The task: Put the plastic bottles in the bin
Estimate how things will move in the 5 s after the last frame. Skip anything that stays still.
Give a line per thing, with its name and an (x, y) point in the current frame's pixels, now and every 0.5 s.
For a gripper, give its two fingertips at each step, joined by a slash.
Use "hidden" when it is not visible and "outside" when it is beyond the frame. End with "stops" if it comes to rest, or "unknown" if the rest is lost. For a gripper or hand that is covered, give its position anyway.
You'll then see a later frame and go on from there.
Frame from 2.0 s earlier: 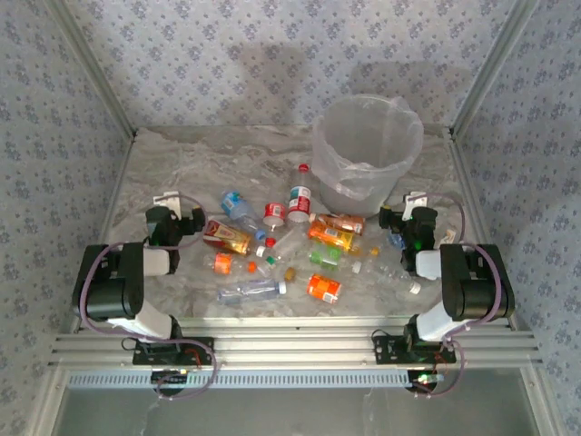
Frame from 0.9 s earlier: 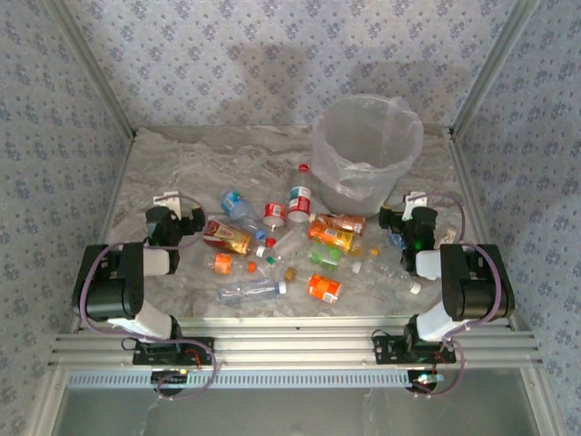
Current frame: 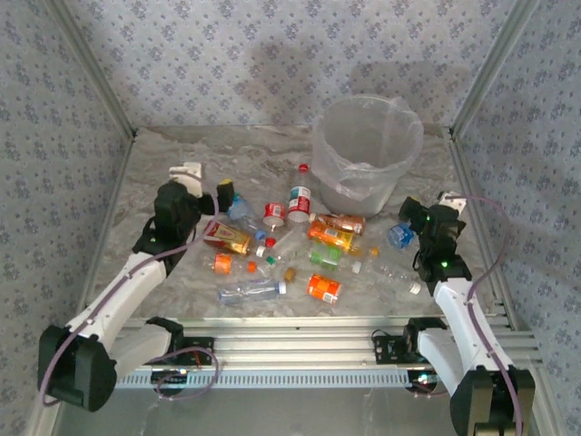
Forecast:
clear bottle with blue label and white cap: (399, 237) (399, 237) (399, 237) (399, 237) (399, 237) (396, 235) (403, 228) (415, 219) (428, 195) (410, 164) (391, 153)
robot's left gripper: (192, 179)/(226, 181) (257, 158)/(285, 176) (275, 179)/(297, 204) (283, 194)/(304, 223) stops
robot's right gripper: (414, 200)/(446, 216) (407, 223)/(433, 243) (397, 226)/(417, 246) (397, 223)/(415, 246) (393, 223)/(410, 246) (391, 223)/(405, 243) (393, 222)/(405, 240) (415, 204)/(426, 222) (432, 183)/(447, 200) (406, 146)/(428, 156) (384, 105)/(410, 111)

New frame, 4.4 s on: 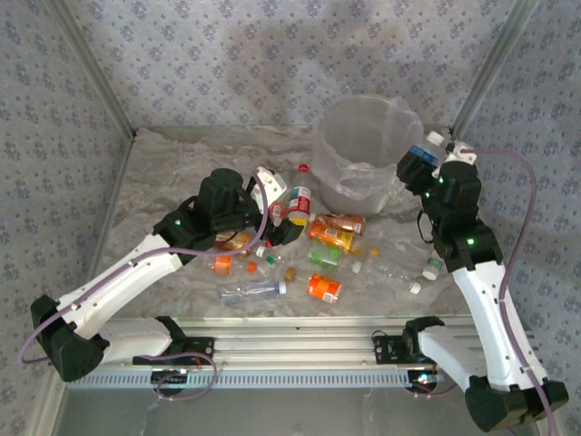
clear bottle with blue label and white cap: (414, 166) (395, 155) (376, 144) (363, 140) (361, 149) (360, 157) (360, 166) hidden hidden hidden hidden
robot's right gripper: (410, 156)/(431, 167) (391, 109)/(417, 115) (360, 118)/(384, 118) (356, 133)/(378, 134) (351, 145)/(372, 146) (348, 159)/(368, 160) (348, 170)/(367, 171) (346, 174)/(367, 175) (345, 174)/(369, 176) (347, 160)/(372, 162) (356, 130)/(382, 133)

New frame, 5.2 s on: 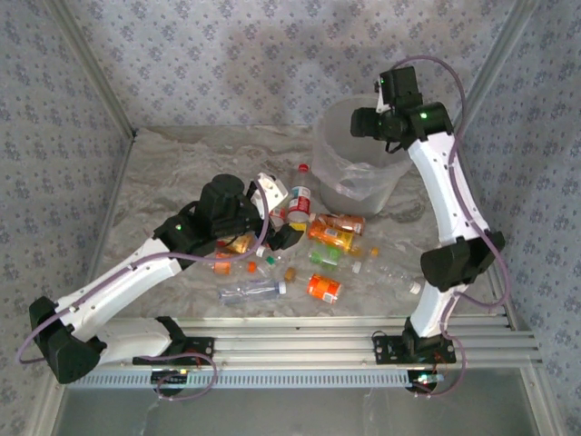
clear unlabeled bottle with white cap: (391, 274) (391, 274) (391, 274) hidden hidden hidden (385, 267) (388, 264) (391, 261) (392, 259) (393, 256)
robot's left gripper: (283, 194)/(304, 225) (284, 195)/(304, 227) (291, 202)/(309, 236) stops
robot's right gripper: (359, 125)/(386, 127) (367, 166)/(396, 167) (372, 242)/(403, 245) (368, 267)/(403, 276) (353, 276)/(384, 287) (342, 267)/(371, 277) (355, 256)/(387, 265) (375, 254)/(401, 276) (385, 241)/(402, 269) (383, 239)/(398, 265) (384, 247)/(399, 268)

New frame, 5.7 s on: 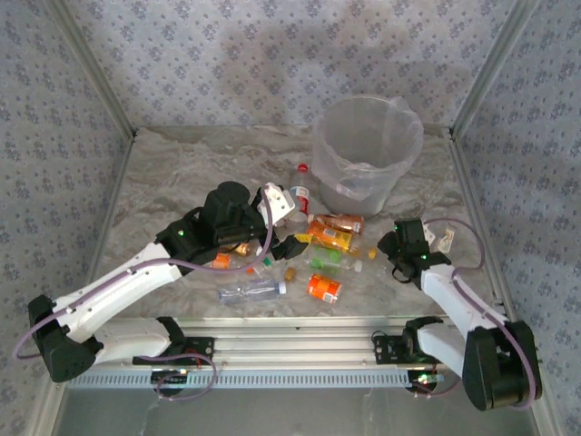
clear unlabeled bottle with white cap: (396, 253) (410, 223) (399, 174) (384, 153) (369, 132) (365, 137) (362, 150) (362, 158) (361, 163) hidden hidden
robot's right gripper: (387, 243)/(402, 257) (403, 211)/(421, 222) (392, 161)/(414, 165) (365, 121)/(389, 120) (358, 126)/(379, 124) (356, 134)/(376, 133) (353, 152)/(372, 151) (352, 164)/(370, 164) (349, 170)/(368, 170) (342, 170)/(364, 172) (340, 168)/(363, 170)

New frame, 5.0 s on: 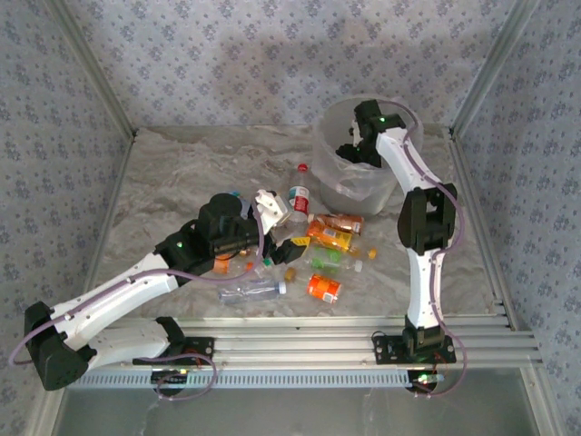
robot's left gripper: (289, 205)/(308, 238) (287, 203)/(307, 235) (287, 203)/(307, 236) (287, 205)/(305, 239) (289, 210)/(305, 247) (285, 216)/(299, 254) (278, 231)/(289, 269) stops
robot's right gripper: (340, 168)/(363, 170) (348, 147)/(372, 149) (357, 147)/(383, 147) (349, 210)/(375, 207) (325, 267)/(349, 257) (314, 284)/(336, 269) (311, 291)/(331, 274) (310, 297)/(328, 279) (310, 302)/(327, 283) (311, 303)/(326, 286) (312, 294)/(327, 281)

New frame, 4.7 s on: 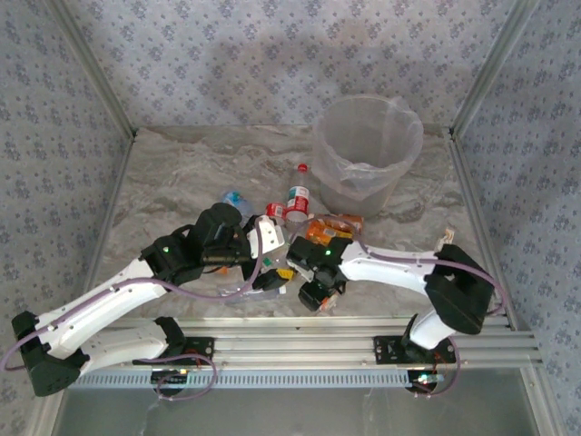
bottle with orange label and gold cap: (315, 290) (315, 287) (315, 286) (314, 287) (313, 275) (322, 235) (340, 174) (353, 159) (364, 157) (372, 156) (373, 165)
robot's left gripper: (280, 234)/(291, 271) (278, 229)/(291, 266) (278, 228)/(291, 265) (278, 228)/(291, 265) (278, 228)/(292, 265) (280, 208)/(299, 241) (286, 193)/(306, 224) (286, 200)/(303, 233) (288, 205)/(305, 239) (289, 209)/(306, 243) (290, 209)/(306, 244)
robot's right gripper: (312, 302)/(326, 287) (313, 288)/(328, 276) (313, 294)/(328, 283) (316, 299)/(330, 287) (311, 292)/(325, 281) (312, 254)/(328, 244) (328, 190)/(347, 183) (350, 143)/(371, 141) (365, 145)/(385, 146) (366, 166)/(385, 166) (367, 176)/(389, 176)

